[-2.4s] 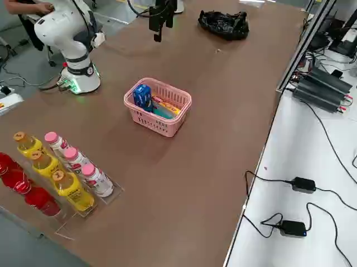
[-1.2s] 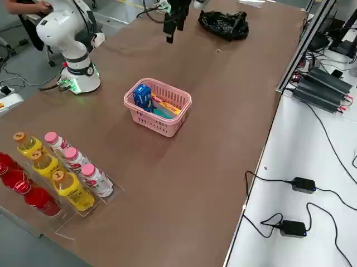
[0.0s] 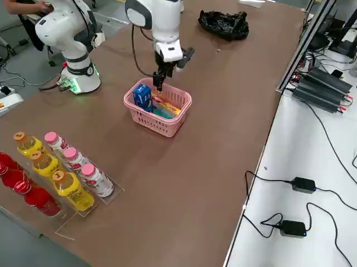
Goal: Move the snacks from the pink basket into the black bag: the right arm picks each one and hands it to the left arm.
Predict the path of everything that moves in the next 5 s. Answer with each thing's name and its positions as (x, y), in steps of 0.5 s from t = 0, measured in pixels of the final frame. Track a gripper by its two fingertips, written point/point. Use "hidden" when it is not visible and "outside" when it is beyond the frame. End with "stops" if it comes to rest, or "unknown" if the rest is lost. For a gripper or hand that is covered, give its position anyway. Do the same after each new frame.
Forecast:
robot's right gripper: (160, 89)/(169, 77) (153, 99)/(162, 86) (149, 100)/(157, 87) (142, 100)/(149, 87) (139, 100)/(147, 87) (139, 101)/(147, 88) (139, 102)/(147, 89) (140, 101)/(146, 89) (141, 100)/(146, 91) stops

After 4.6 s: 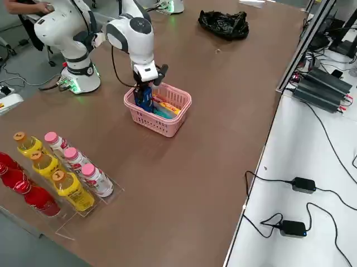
blue snack box: (144, 102) (143, 100) (144, 95) (146, 86) (149, 71) (160, 53) (178, 39) (196, 24) (208, 13) (220, 2) (222, 2)
robot's right gripper: (141, 99)/(145, 92) (140, 98)/(144, 91) (141, 91)/(145, 84) (143, 81)/(147, 73) (147, 65)/(151, 58) (157, 48)/(162, 40) (175, 37)/(179, 28) (192, 21)/(197, 12) (204, 6)/outside outside outside

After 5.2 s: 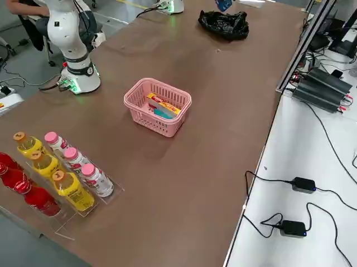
blue snack box: (223, 2) (223, 1) (223, 1) (224, 1) (229, 1) (234, 1) (234, 1) (230, 2) (227, 9) (225, 17) (226, 20)
robot's left gripper: outside outside outside outside outside outside (233, 1)/outside (232, 5)/(229, 1) (231, 14)/(228, 10) (232, 19)/(228, 14) (243, 8)/(236, 1)
robot's right gripper: outside outside outside outside outside (211, 9)/outside (201, 37)/(210, 23) (190, 67)/(198, 54) (175, 87)/(182, 73) (165, 95)/(172, 81) (160, 95)/(167, 81)

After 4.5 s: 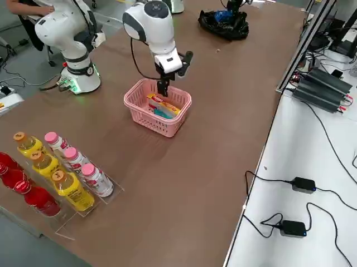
teal snack packet: (160, 116) (160, 116) (160, 116) (160, 116) (160, 116) (160, 116) (161, 115) (161, 115) (161, 115) (159, 119) (157, 123)
robot's left gripper: (232, 19)/(228, 14) (243, 8)/(236, 1) outside outside outside stops
robot's right gripper: (165, 95)/(172, 81) (160, 95)/(167, 81) (154, 97)/(161, 83) (151, 101)/(158, 88) (150, 104)/(157, 91) (152, 105)/(159, 93) (152, 109)/(159, 97) (153, 109)/(160, 97) (153, 108)/(159, 99) (153, 109)/(158, 100) (154, 108)/(158, 102)

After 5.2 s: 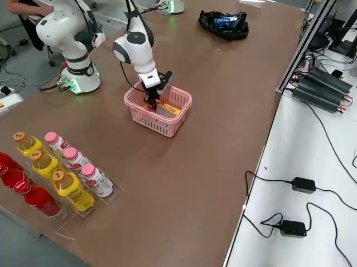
yellow snack box: (163, 109) (164, 109) (164, 109) (163, 109) (161, 110) (160, 109) (160, 108) (160, 105) (160, 100) (165, 91) (175, 73)
robot's right gripper: (155, 107)/(158, 102) (156, 107)/(159, 103) (157, 107)/(159, 102) (157, 106)/(158, 102) (154, 108)/(155, 103) (151, 109)/(152, 104) (150, 106)/(152, 101) (153, 102)/(154, 97) (154, 96)/(155, 91) (152, 91)/(153, 86) (155, 79)/(156, 74)

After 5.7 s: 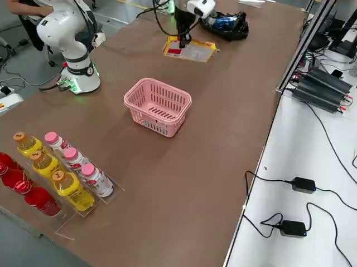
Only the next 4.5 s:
yellow snack box: (190, 50) (201, 27) (213, 5) hidden hidden hidden hidden hidden hidden hidden
robot's right gripper: (181, 47)/(180, 43) (203, 19)/(200, 15) outside outside outside outside outside outside outside outside

